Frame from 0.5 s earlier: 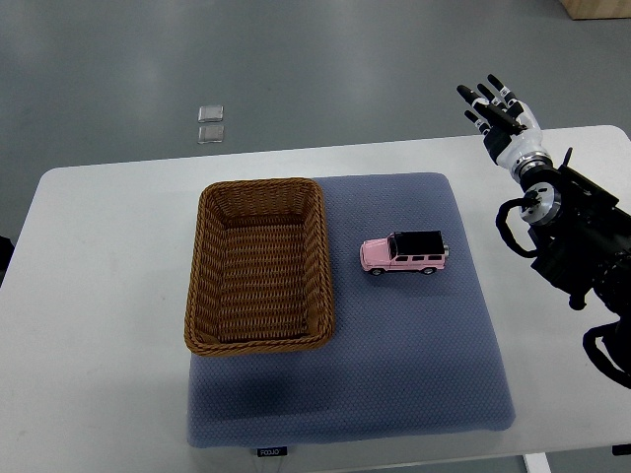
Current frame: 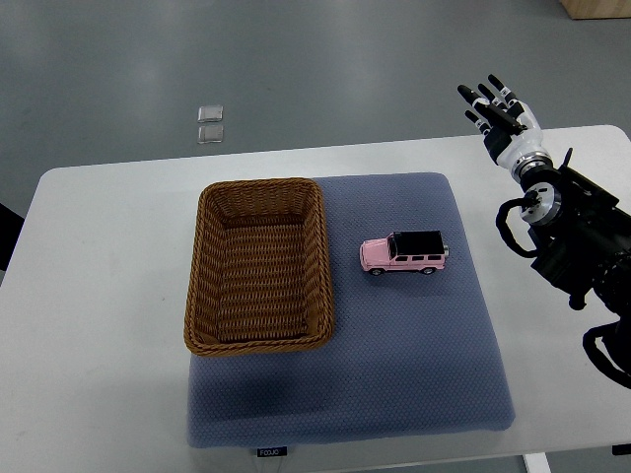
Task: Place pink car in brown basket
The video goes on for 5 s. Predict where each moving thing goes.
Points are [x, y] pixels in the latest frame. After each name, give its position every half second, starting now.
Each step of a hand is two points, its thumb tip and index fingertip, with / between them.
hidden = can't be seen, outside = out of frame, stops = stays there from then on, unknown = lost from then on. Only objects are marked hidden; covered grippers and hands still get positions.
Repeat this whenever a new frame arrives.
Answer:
pink toy car: [404, 252] [404, 252] [404, 252] [404, 252] [404, 252] [404, 252] [404, 252] [404, 251] [407, 235] [390, 191] [273, 207]
black and white robot hand: [459, 89]/[491, 77] [449, 81]/[480, 59] [439, 74]/[469, 42] [428, 97]/[439, 45] [424, 200]/[379, 142] [423, 255]/[377, 209] [430, 259]/[394, 215] [427, 263]/[399, 233] [428, 248]/[407, 217] [414, 203]/[391, 172] [300, 217]/[274, 183]

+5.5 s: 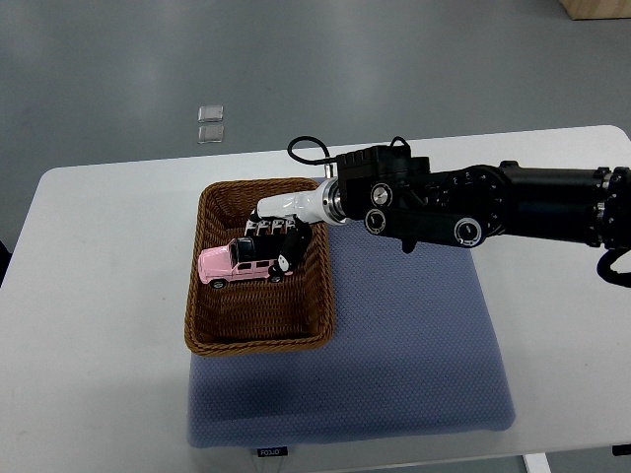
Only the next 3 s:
pink toy car: [247, 261] [257, 277] stops
black and white robot hand: [273, 272]/[246, 237] [282, 274]/[242, 231] [290, 218]/[252, 166] [348, 96]/[345, 54] [436, 51]/[447, 41] [466, 70]/[486, 67] [471, 94]/[495, 86]

